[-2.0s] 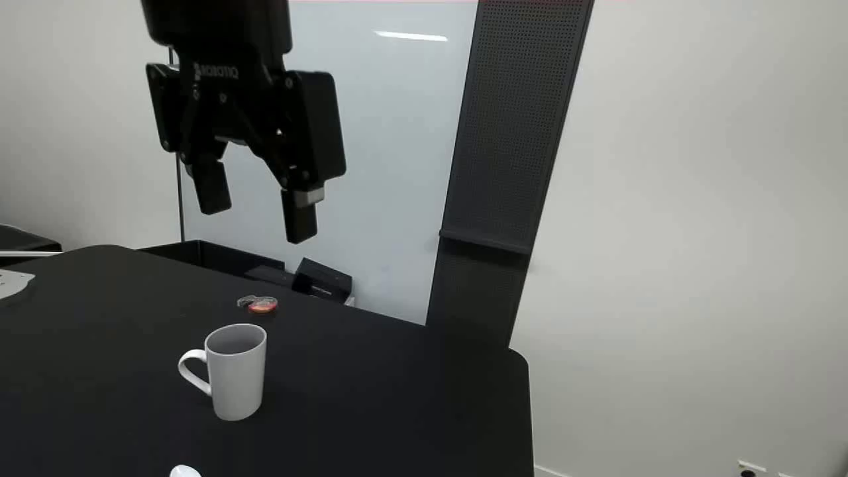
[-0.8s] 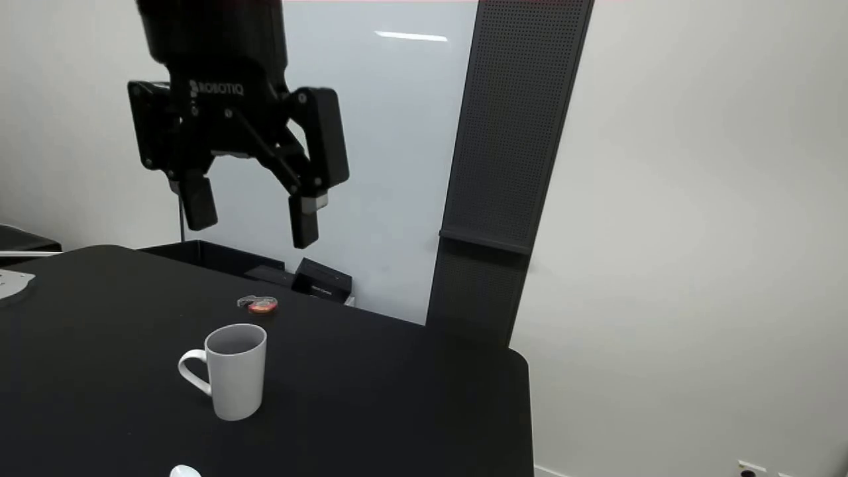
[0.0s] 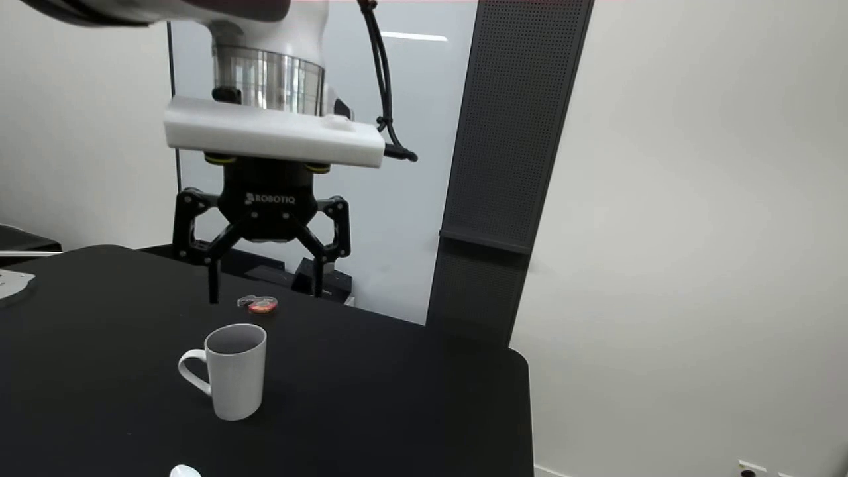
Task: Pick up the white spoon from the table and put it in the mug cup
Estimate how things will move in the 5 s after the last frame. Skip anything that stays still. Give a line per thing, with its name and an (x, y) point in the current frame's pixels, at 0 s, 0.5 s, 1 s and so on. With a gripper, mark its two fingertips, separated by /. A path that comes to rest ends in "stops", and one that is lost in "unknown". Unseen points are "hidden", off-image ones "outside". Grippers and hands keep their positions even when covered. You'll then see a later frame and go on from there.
gripper: (314, 294)/(222, 299) (282, 320)/(202, 340) (259, 321)/(189, 351) (235, 335)/(158, 368) (235, 335)/(158, 368) (251, 348)/(173, 383) (260, 380)/(185, 422) (256, 402)/(183, 449) (246, 420)/(176, 472) (222, 438)/outside (226, 464)/outside

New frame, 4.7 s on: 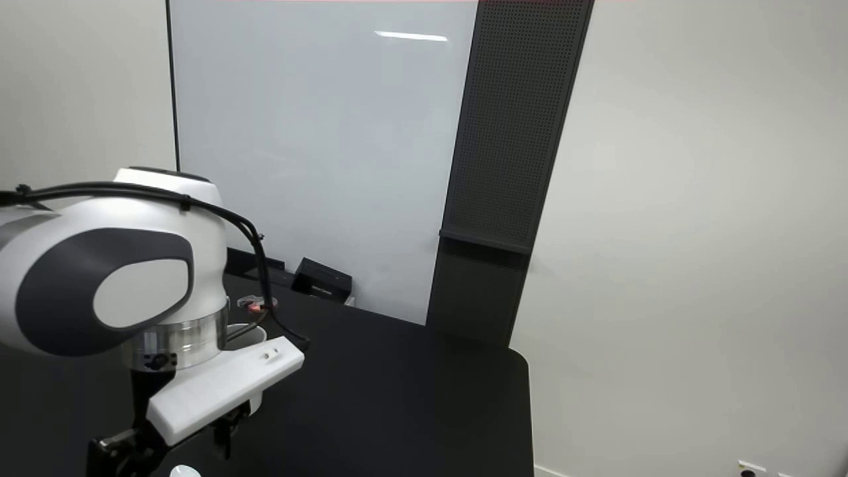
white plastic spoon: (187, 473) hidden hidden hidden hidden hidden hidden (222, 462) (286, 420) (335, 374) (324, 332)
gripper: (219, 456)/outside (237, 461)/outside outside outside outside outside outside outside (333, 460)/(321, 474) (357, 365)/(350, 377) (342, 320)/(337, 330)

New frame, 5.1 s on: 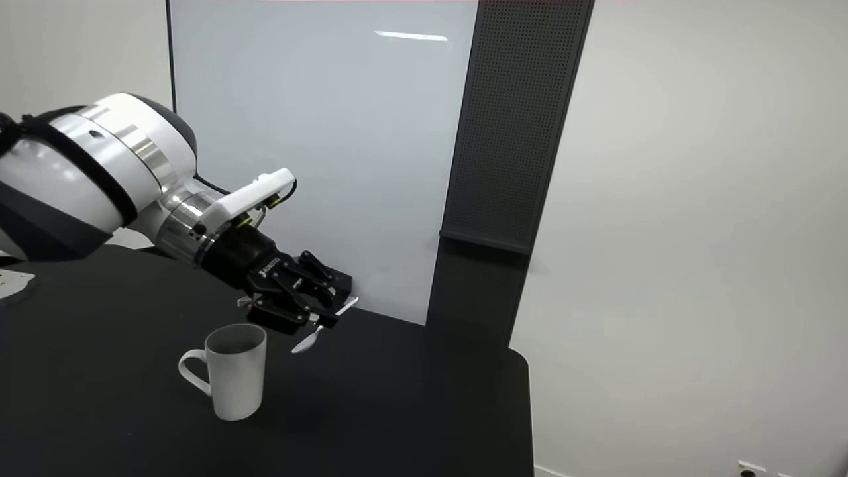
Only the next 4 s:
white plastic spoon: (322, 327) (305, 310) (282, 313) (264, 328) (250, 349) (237, 370) stops
gripper: (341, 316)/(335, 326) (323, 297)/(318, 306) (299, 300)/(294, 308) (282, 317)/(277, 326) (284, 317)/(277, 330) (297, 300)/(275, 332) (294, 293)/(246, 327) (284, 299)/(219, 323) (258, 304)/(189, 313)

